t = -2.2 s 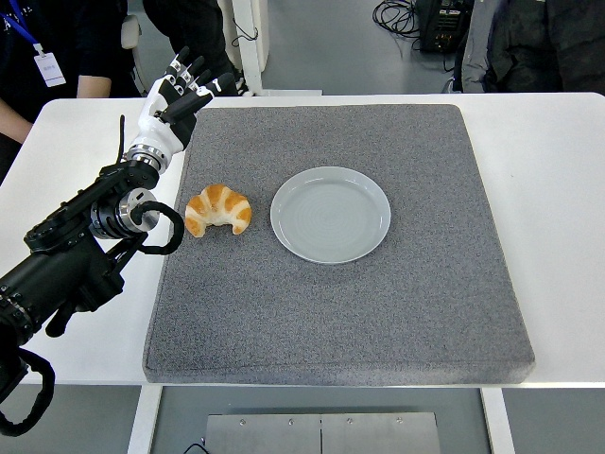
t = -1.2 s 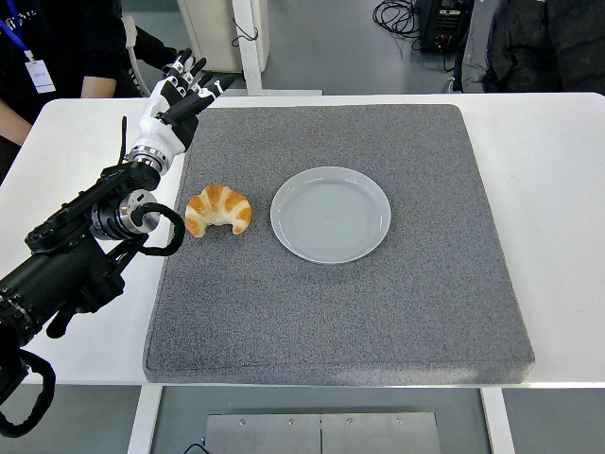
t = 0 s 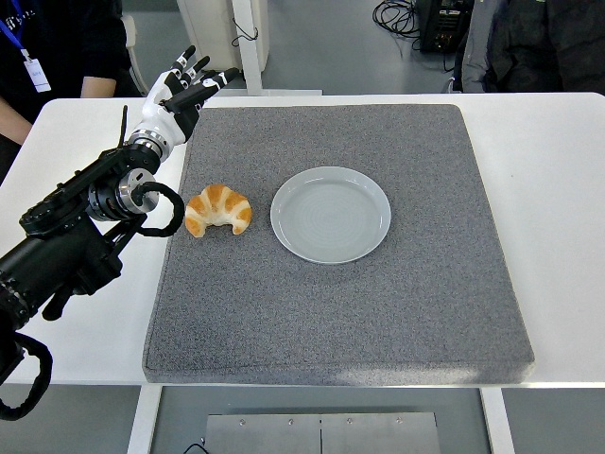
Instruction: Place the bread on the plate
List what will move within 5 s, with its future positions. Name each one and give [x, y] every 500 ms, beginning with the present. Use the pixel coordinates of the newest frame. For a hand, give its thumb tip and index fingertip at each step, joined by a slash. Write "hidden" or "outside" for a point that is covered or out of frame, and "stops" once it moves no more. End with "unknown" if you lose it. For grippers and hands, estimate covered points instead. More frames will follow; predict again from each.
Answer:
croissant: [217, 208] [217, 208] [217, 208] [217, 208] [217, 208] [217, 208] [217, 208] [217, 208] [217, 209] [213, 196] [206, 172]
five-fingered robot hand: [237, 71]/[194, 47] [251, 63]/[209, 12] [224, 149]/[218, 65] [213, 186]/[217, 105] [208, 220]/[221, 141] [222, 229]/[235, 152] [226, 230]/[236, 153] [232, 233]/[244, 160] [232, 229]/[246, 177] [227, 210]/[240, 176] [221, 185]/[233, 155]

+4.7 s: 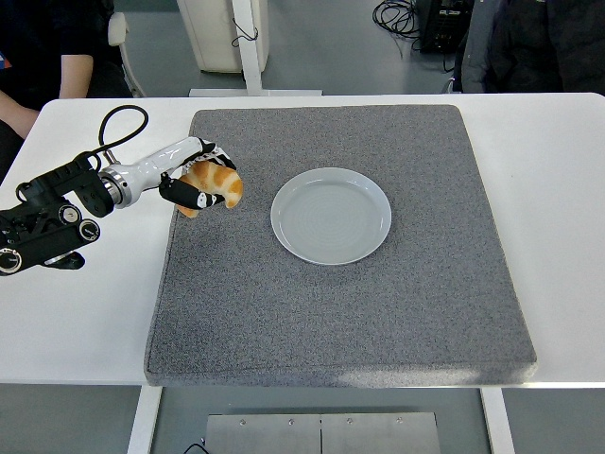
croissant: [209, 185] [200, 148] [190, 69] [255, 65] [340, 136] [326, 195] [319, 207] stops
five-fingered robot hand: [223, 198]/[235, 168] [215, 163]/[229, 132] [207, 88]/[223, 53] [270, 87]/[291, 52] [350, 157]/[378, 127] [337, 212]/[361, 186] [331, 224]/[352, 199] [330, 225]/[351, 201] [332, 226]/[352, 200] [332, 224]/[354, 188] [332, 223]/[357, 177]

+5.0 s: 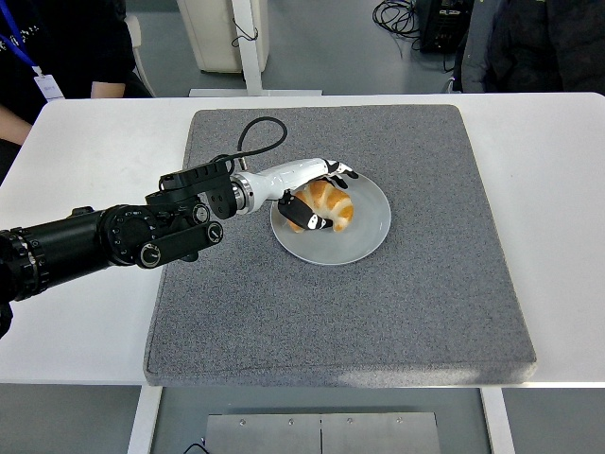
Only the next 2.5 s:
five-fingered robot hand: [332, 223]/[357, 177] [334, 182]/[351, 120] [327, 131]/[327, 58] [303, 77]/[276, 8] [271, 74]/[230, 18] [232, 61]/[181, 23]

